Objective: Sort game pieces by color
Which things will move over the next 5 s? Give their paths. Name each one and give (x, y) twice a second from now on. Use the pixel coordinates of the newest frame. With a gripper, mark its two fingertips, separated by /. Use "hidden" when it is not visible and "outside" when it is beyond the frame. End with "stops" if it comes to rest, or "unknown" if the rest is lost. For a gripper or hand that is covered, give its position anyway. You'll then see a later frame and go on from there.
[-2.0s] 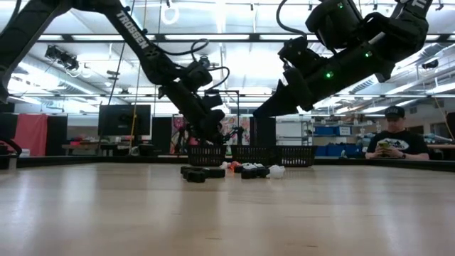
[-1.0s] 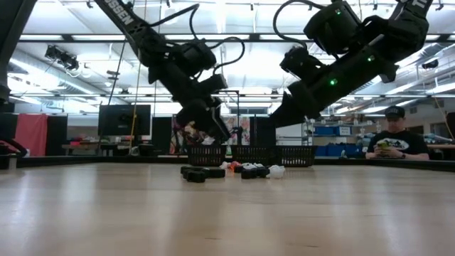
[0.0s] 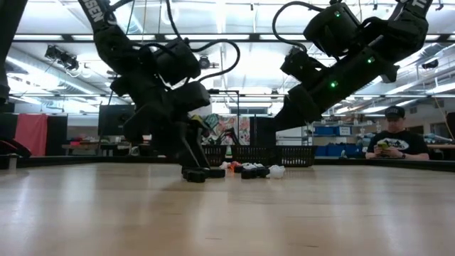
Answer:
black game piece: (191, 171) (191, 171) (191, 171) (193, 171) (227, 136) (261, 120) (258, 128) hidden hidden hidden hidden
robot's left gripper: (204, 172)/(197, 173) (198, 156)/(191, 157) (202, 177)/(193, 178) (196, 180)/(195, 180) (233, 138)/(233, 138) (268, 113)/(268, 113) (261, 134)/(262, 134) (261, 135)/(264, 134) (251, 119)/(250, 119) (221, 141)/(214, 139) (205, 154)/(189, 150)
robot's right gripper: (267, 132)/(270, 130) (266, 130)/(269, 129) (264, 128)/(268, 127) (271, 131)/(274, 129) (285, 117)/(288, 118) (278, 118)/(280, 120) (279, 119)/(281, 121) (283, 124)/(285, 124) (286, 126)/(288, 125) (286, 126)/(288, 125) (289, 129)/(291, 127)

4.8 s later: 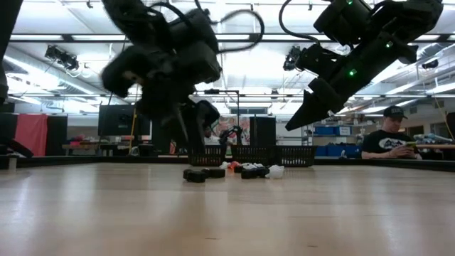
black game piece: (195, 176) (195, 176) (197, 176) (200, 175) (214, 148) (242, 119) (255, 120) hidden hidden hidden hidden
robot's left gripper: (198, 150)/(183, 144) (199, 163)/(182, 162) (202, 175)/(188, 178) (194, 186)/(191, 187) (208, 164)/(207, 164) (248, 114)/(248, 114) (261, 113)/(261, 113) (253, 139)/(254, 138) (254, 128)/(257, 128) (252, 124)/(251, 125) (242, 146)/(239, 147)
robot's right gripper: (289, 129)/(291, 127) (285, 125)/(288, 124) (283, 122)/(286, 122) (281, 120)/(284, 120) (281, 120)/(284, 120) (277, 115)/(281, 116) (276, 113)/(279, 114) (277, 115)/(280, 116) (280, 118)/(283, 119) (280, 118)/(283, 118) (276, 112)/(279, 113)

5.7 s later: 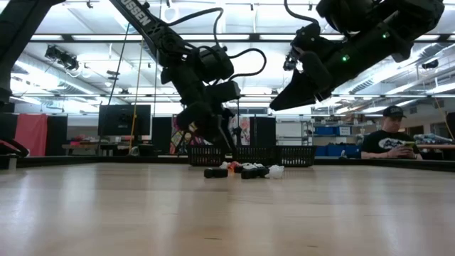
robot's left gripper: (233, 152)/(228, 153) (232, 150)/(226, 152) (233, 164)/(227, 167) (229, 171)/(223, 173) (229, 171)/(223, 173) (227, 172)/(225, 172) (223, 154)/(221, 154) (216, 132)/(215, 133) (215, 137)/(215, 137) (216, 138)/(216, 138) (233, 136)/(232, 136)
robot's right gripper: (273, 107)/(276, 109) (272, 106)/(275, 107) (283, 107)/(285, 109) (282, 105)/(284, 107) (282, 106)/(284, 107) (282, 106)/(284, 108) (282, 106)/(284, 108) (280, 102)/(282, 104) stops

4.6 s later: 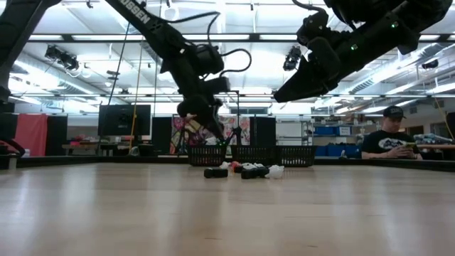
robot's left gripper: (220, 137)/(220, 137) (235, 136)/(233, 136) (238, 147)/(235, 148) (233, 152)/(233, 153) (225, 146)/(227, 147) (232, 160)/(237, 163) (231, 152)/(237, 156) (232, 166)/(238, 169) (235, 172)/(240, 176) (235, 176)/(237, 178) (232, 171)/(233, 172)

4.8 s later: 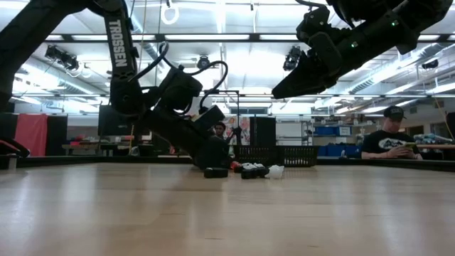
robot's left gripper: (233, 172)/(234, 173) (232, 163)/(232, 163) (262, 133)/(262, 133) (292, 127)/(293, 127) (305, 129)/(307, 129) (301, 140)/(303, 140) (298, 142)/(300, 142) (299, 140)/(301, 140) (301, 137)/(306, 137) (312, 118)/(317, 118) (276, 102)/(277, 103)
robot's right gripper: (276, 94)/(277, 97) (276, 94)/(277, 97) (293, 94)/(298, 97) (312, 87)/(319, 89) (311, 83)/(318, 86) (311, 81)/(318, 84) (311, 81)/(318, 84) (310, 80)/(317, 83) (310, 80)/(317, 83) (310, 59)/(315, 61) (299, 63)/(299, 67)

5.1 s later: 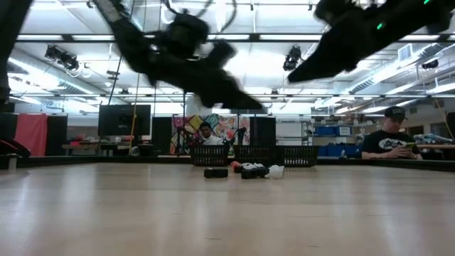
robot's left gripper: (262, 105)/(262, 106) (201, 110)/(199, 109) (185, 117)/(183, 116) (170, 116)/(169, 117) (166, 116)/(164, 116) (165, 117)/(163, 118) (161, 122)/(159, 124) (159, 124)/(157, 126) stops
robot's right gripper: (292, 79)/(291, 82) (270, 131)/(269, 132) (274, 159)/(271, 158) (270, 177)/(266, 175) (270, 180)/(268, 178) (277, 175)/(276, 173) (288, 154)/(288, 152) (282, 131)/(285, 129) (287, 140)/(292, 140) (288, 148)/(295, 149) (277, 123)/(284, 126)

